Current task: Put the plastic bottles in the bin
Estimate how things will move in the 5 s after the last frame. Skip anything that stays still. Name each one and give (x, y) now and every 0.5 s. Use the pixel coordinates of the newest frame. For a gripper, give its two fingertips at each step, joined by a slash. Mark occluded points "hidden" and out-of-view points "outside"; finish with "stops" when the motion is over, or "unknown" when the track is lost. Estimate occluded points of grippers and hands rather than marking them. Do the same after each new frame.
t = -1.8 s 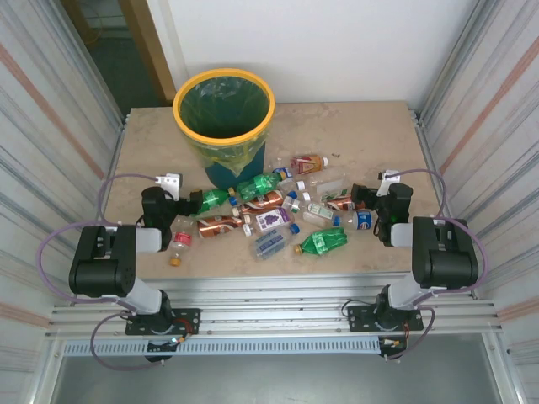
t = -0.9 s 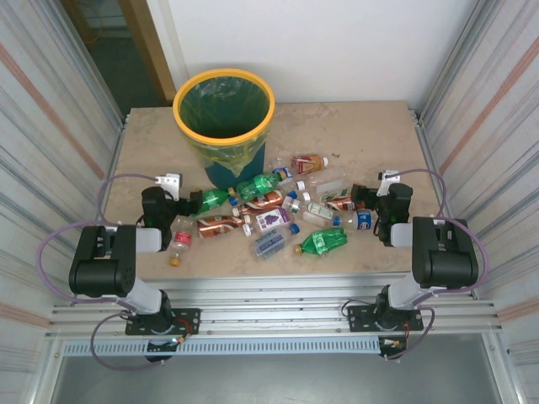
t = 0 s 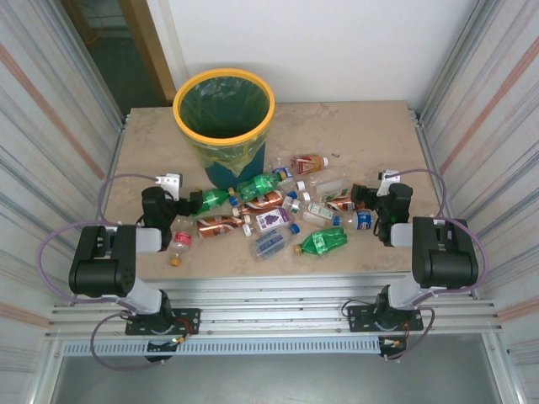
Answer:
clear bottle with red label and yellow cap: (181, 240) (181, 240) (181, 240) (181, 240) (181, 240) (180, 240) (178, 240) (176, 237) (166, 210) (155, 172) (174, 146)
robot's left gripper: (170, 187)/(197, 190) (168, 185)/(196, 188) (152, 174)/(182, 172) (155, 204)/(185, 195) (159, 237)/(188, 226) (162, 242)/(185, 229) (164, 244)/(182, 232) (166, 241)/(180, 231) (154, 209)/(169, 200) (141, 171)/(157, 161) (143, 121)/(161, 114)
robot's right gripper: (358, 184)/(385, 186) (361, 183)/(388, 186) (376, 169)/(404, 175) (388, 173)/(417, 185) (394, 179)/(421, 194) (385, 181)/(413, 195) (383, 181)/(412, 194) (382, 179)/(410, 192) (382, 177)/(411, 191) stops

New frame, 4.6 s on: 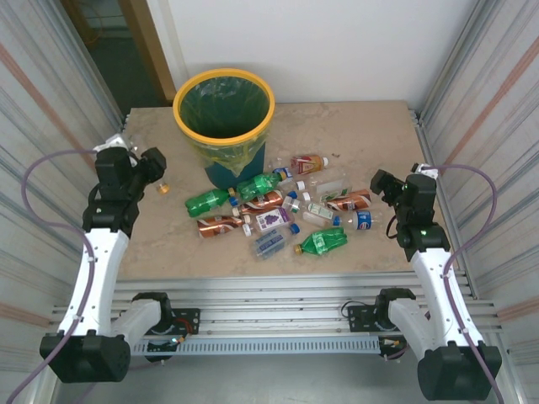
clear bottle with red label and yellow cap: (153, 165) (179, 142) (204, 118) (230, 95) (232, 108) (233, 121) (233, 125) hidden hidden hidden hidden
robot's left gripper: (139, 163)/(155, 153) (149, 112)/(167, 106) (193, 79)/(210, 78) (223, 91)/(239, 92) (225, 106)/(241, 108) (227, 123)/(241, 125) (225, 126)/(241, 128) (221, 124)/(245, 127) (219, 114)/(244, 117) (209, 97)/(238, 100) (192, 86)/(225, 89)
robot's right gripper: (383, 175)/(412, 189) (382, 174)/(410, 189) (382, 174)/(410, 189) (381, 178)/(409, 195) (380, 182)/(407, 199) (379, 184)/(406, 200) (378, 184)/(406, 201) (378, 184)/(405, 201) (381, 183)/(408, 200) (389, 183)/(417, 201) (385, 191)/(412, 209)

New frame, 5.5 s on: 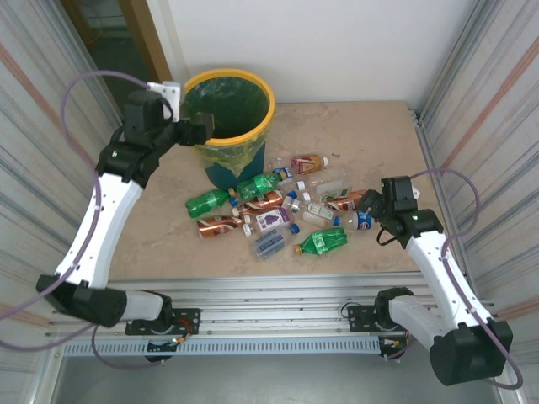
clear bottle with blue label and blue cap: (359, 220) (359, 220) (359, 220) (361, 219) (368, 217) (372, 220) (378, 216) (367, 187) (340, 163) (293, 147) (251, 130)
robot's left gripper: (171, 114)/(206, 118) (157, 150)/(192, 150) (156, 150)/(189, 149) (158, 151)/(192, 149) (161, 153)/(194, 150) (160, 153)/(193, 150) (157, 155)/(190, 151) (157, 151)/(189, 147) (196, 138)/(222, 139) (248, 125)/(266, 134) (258, 129)/(269, 134)
robot's right gripper: (367, 203)/(394, 220) (353, 214)/(375, 235) (352, 212)/(370, 235) (351, 213)/(369, 235) (361, 213)/(376, 233) (362, 218)/(375, 234) (370, 217)/(379, 230) (377, 189)/(389, 201) (323, 157)/(338, 159) (272, 148)/(287, 141) (244, 150)/(258, 139)

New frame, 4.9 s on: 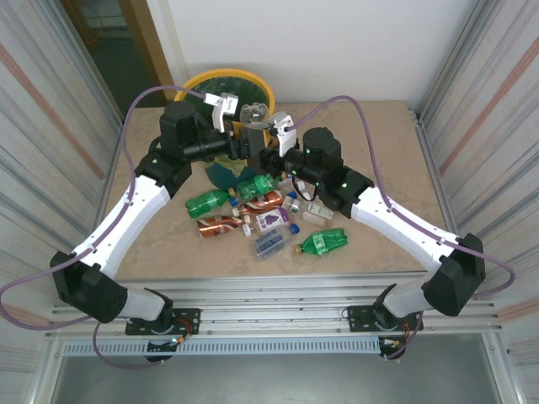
clear bottle with blue label and blue cap: (254, 135) (237, 110) (221, 86) (214, 77) (222, 92) (230, 109) (241, 126) hidden hidden hidden hidden
robot's left gripper: (257, 129)/(270, 135) (248, 123)/(256, 126) (206, 73)/(218, 76) (214, 73)/(226, 76) (220, 89)/(232, 91) (226, 104)/(237, 107) (222, 105)/(242, 110) (216, 101)/(239, 107) (206, 100)/(232, 106) (197, 112)/(225, 116) (195, 116)/(222, 119)
robot's right gripper: (246, 149)/(260, 138) (240, 153)/(266, 135) (274, 153)/(306, 144) (331, 168)/(363, 177) (336, 200)/(365, 215) (325, 220)/(350, 237) (313, 227)/(337, 244) (313, 227)/(336, 246) (314, 231)/(336, 249) (318, 236)/(333, 247) (324, 226)/(338, 238)

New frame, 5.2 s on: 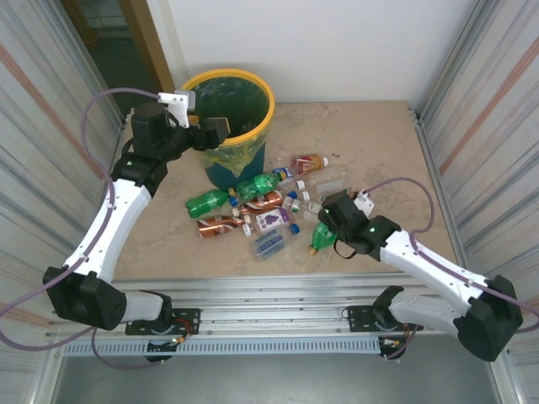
green bottle with yellow cap: (329, 227) (325, 189) (302, 166) (294, 162) (281, 150) (261, 127) (239, 105) (221, 92) (221, 99) (227, 114) hidden
robot's left gripper: (199, 118)/(226, 122) (250, 150)/(272, 164) (281, 169)/(298, 185) (290, 170)/(297, 176) (287, 166)/(294, 171) (264, 149)/(272, 154) (230, 102)/(241, 106) (216, 101)/(225, 103) (215, 107)/(224, 108) (216, 110)/(229, 112) (214, 109)/(231, 112)
robot's right gripper: (328, 212)/(341, 223) (327, 170)/(342, 179) (300, 150)/(314, 157) (285, 147)/(299, 153) (280, 142)/(304, 150) (307, 133)/(333, 142) (335, 159)/(362, 175) (349, 179)/(372, 200) (353, 192)/(373, 215) (348, 191)/(367, 214) (343, 193)/(362, 215)

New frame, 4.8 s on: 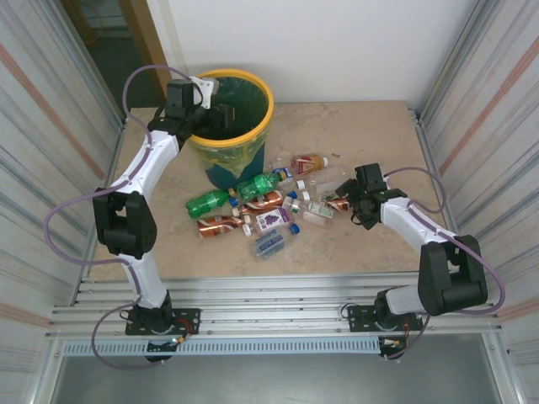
brown-label bottle with white cap: (348, 202) (348, 203) (348, 203) (352, 206) (358, 211) (362, 213) (368, 218) (361, 199) (350, 174) (315, 159) (299, 157)
robot's left gripper: (215, 109)/(230, 112) (210, 109)/(231, 112) (200, 110)/(225, 115) (194, 119)/(221, 124) (194, 121)/(221, 125) (194, 121)/(221, 124) (194, 120)/(221, 123) (198, 120)/(224, 122) (230, 123)/(253, 132) (285, 131)/(300, 146) (301, 140)/(309, 156)
robot's right gripper: (344, 193)/(363, 215) (343, 194)/(361, 215) (343, 196)/(360, 216) (350, 196)/(365, 214) (355, 202)/(370, 219) (358, 208)/(368, 220) (362, 213)/(372, 223) (372, 190)/(385, 199) (340, 172)/(356, 173) (302, 161)/(317, 155) (286, 163)/(301, 155)

